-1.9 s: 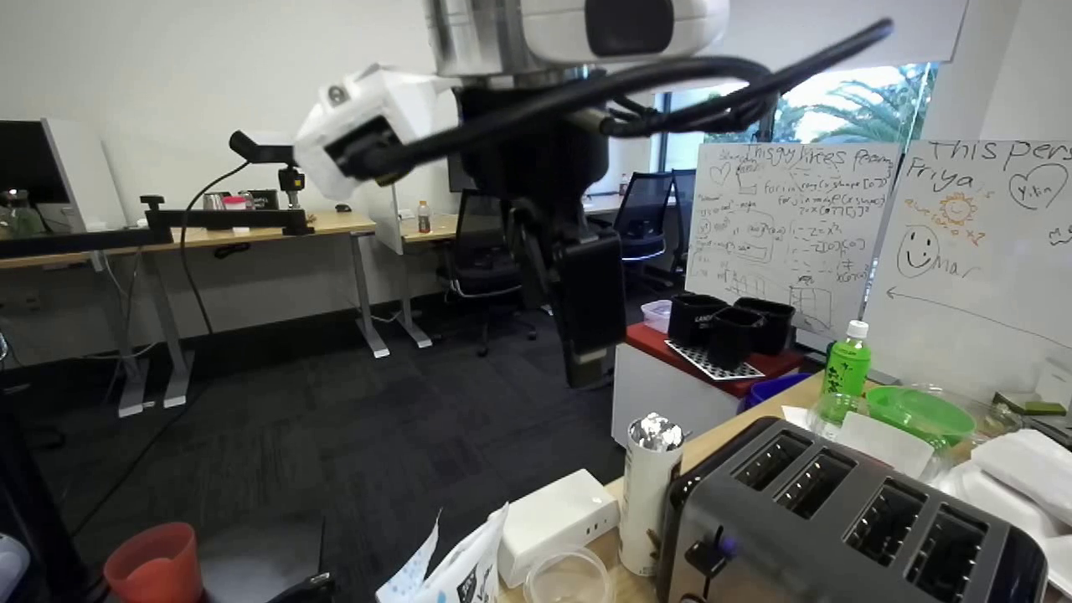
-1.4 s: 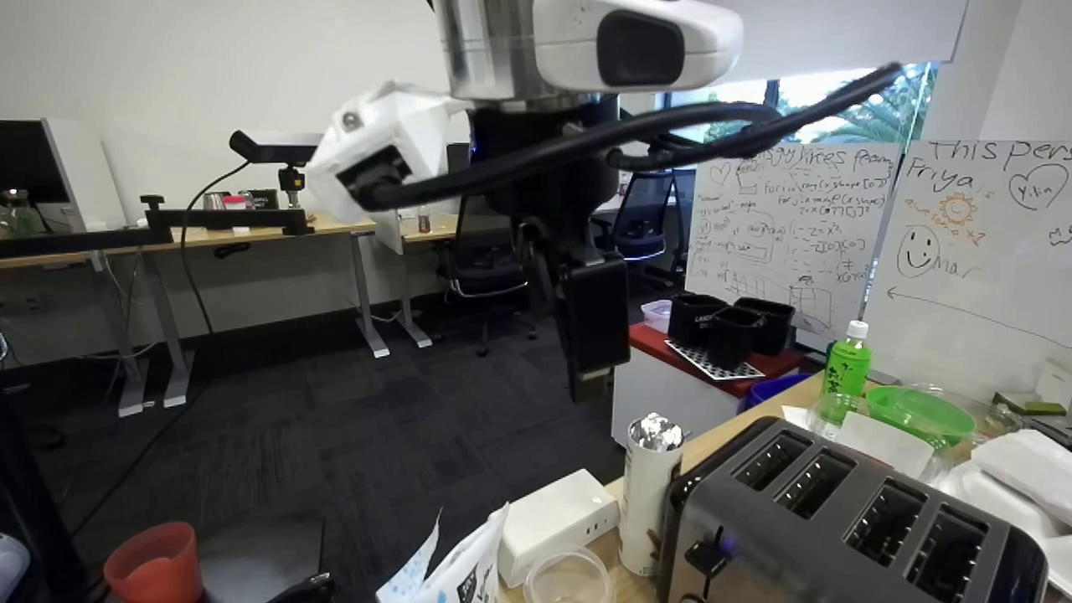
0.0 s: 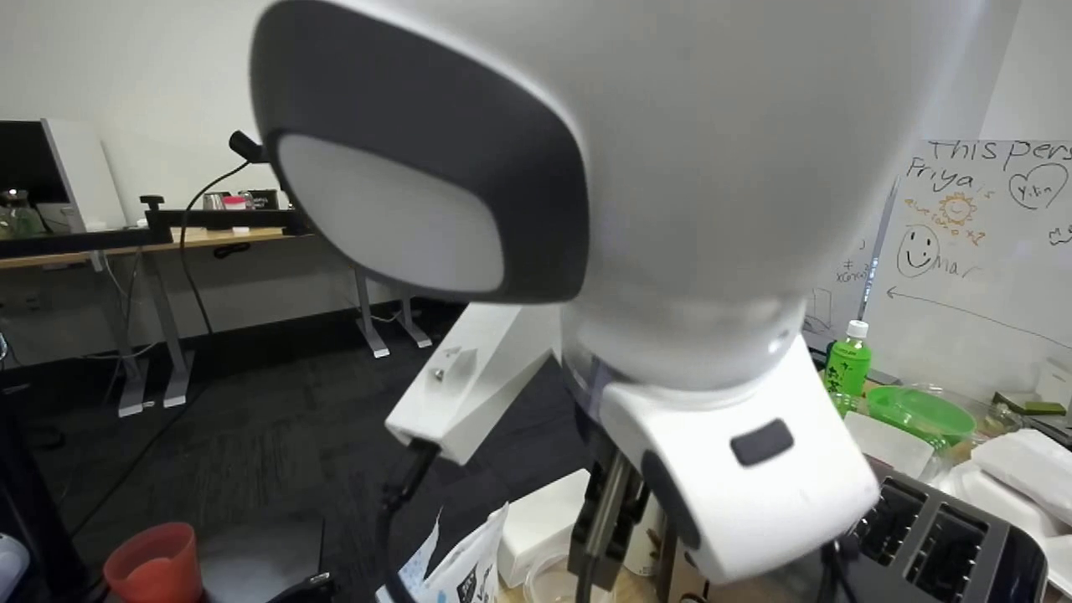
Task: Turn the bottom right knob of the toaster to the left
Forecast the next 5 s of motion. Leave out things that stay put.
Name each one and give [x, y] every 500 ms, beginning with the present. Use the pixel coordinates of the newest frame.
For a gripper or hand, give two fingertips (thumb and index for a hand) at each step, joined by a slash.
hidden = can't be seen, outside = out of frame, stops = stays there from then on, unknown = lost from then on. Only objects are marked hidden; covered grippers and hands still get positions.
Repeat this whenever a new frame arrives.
human hand: outside outside outside outside outside [25, 435]/[33, 444] outside [116, 414]/[127, 420] stops

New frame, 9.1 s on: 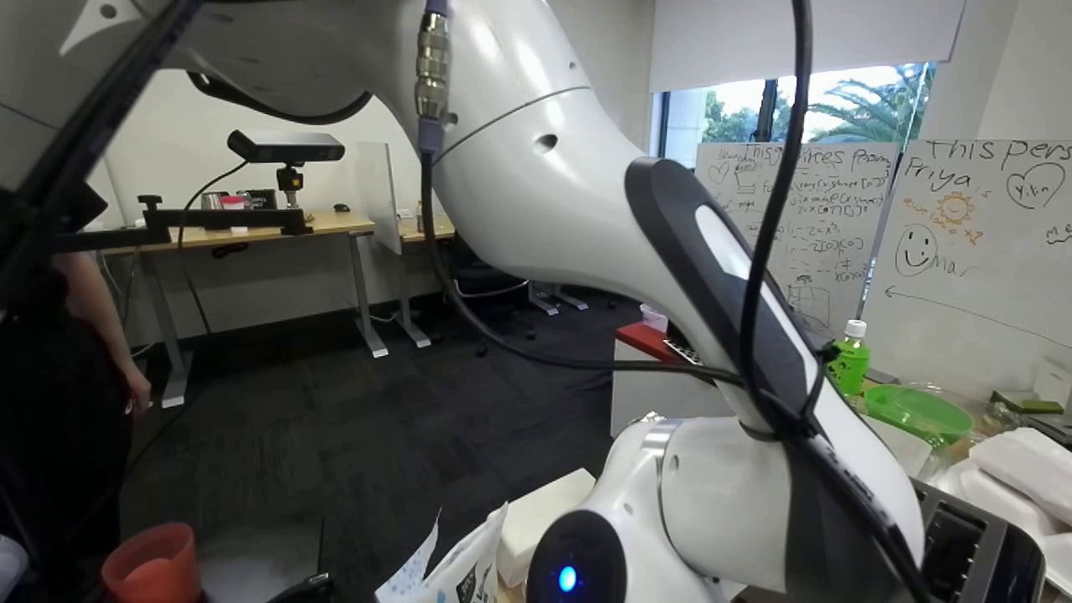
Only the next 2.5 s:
black robot gripper: outside outside outside outside [707, 575]/[736, 501] [669, 557]/[712, 480]
human hand: [127, 412]/[136, 420] [126, 412]/[136, 420] [126, 412]/[136, 420] [129, 410]/[139, 419] [121, 413]/[131, 424] [70, 436]/[87, 450]

